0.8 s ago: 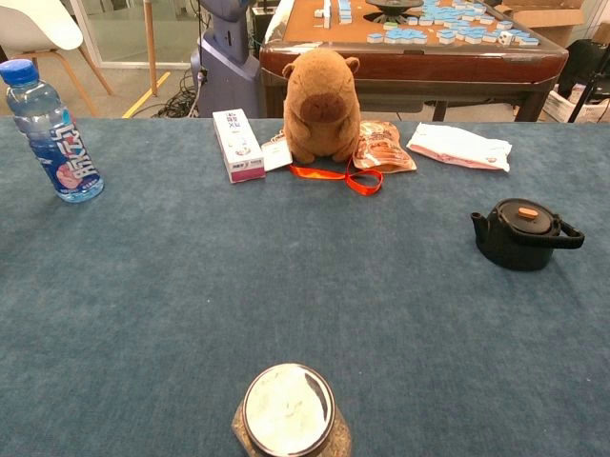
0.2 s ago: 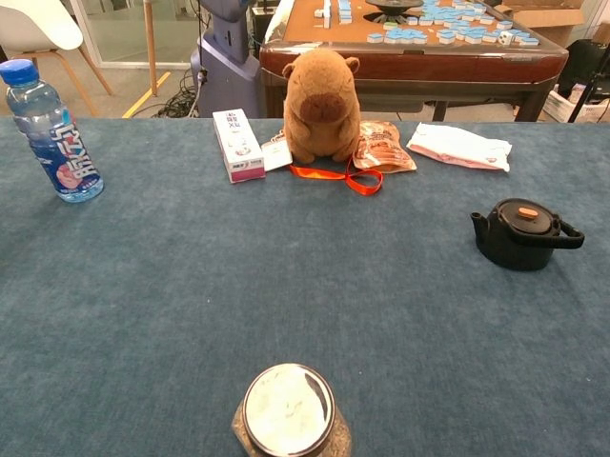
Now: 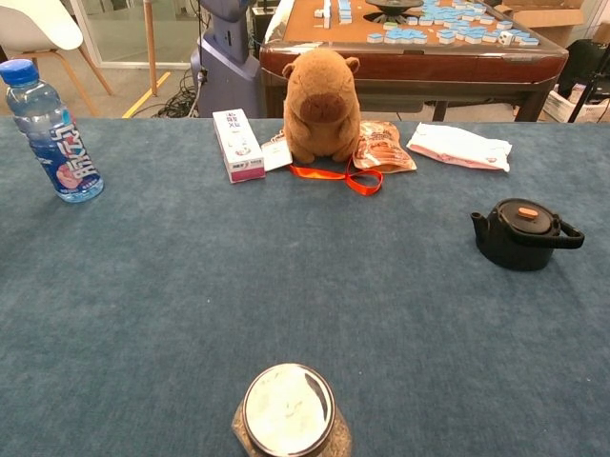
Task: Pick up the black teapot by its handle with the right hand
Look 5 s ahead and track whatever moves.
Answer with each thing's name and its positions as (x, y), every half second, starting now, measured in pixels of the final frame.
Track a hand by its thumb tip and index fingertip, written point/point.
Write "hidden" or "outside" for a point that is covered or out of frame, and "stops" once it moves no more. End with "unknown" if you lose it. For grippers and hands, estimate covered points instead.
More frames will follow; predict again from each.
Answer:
right robot hand: outside outside (608, 224)/(585, 163) (608, 243)/(578, 198) (607, 253)/(579, 208) (585, 250)/(561, 208) (563, 265)/(540, 221) (547, 279)/(525, 236) (546, 299)/(523, 256) (557, 307)/(532, 265) (561, 309)/(541, 271)

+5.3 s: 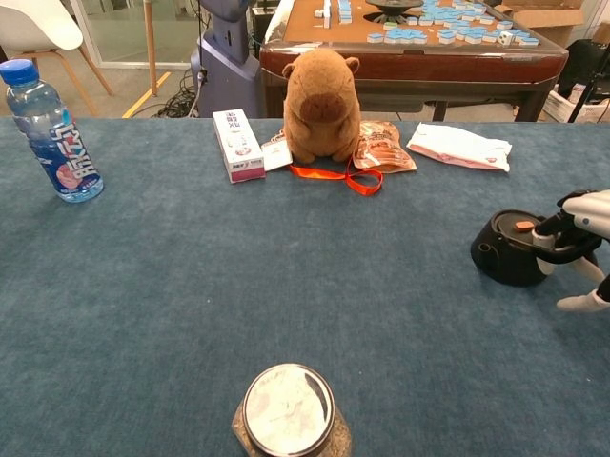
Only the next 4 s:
black teapot: (518, 247) (522, 248) (531, 250) (547, 239) (551, 224) (559, 216) (567, 211) (571, 206) (567, 203)
right robot hand: (558, 305)/(547, 272) (548, 288)/(544, 257) (541, 263)/(543, 231) (521, 202)/(544, 202) (517, 157)/(548, 185) (525, 136)/(550, 175) (535, 129)/(549, 169) (540, 130)/(551, 166) (534, 131)/(546, 166)

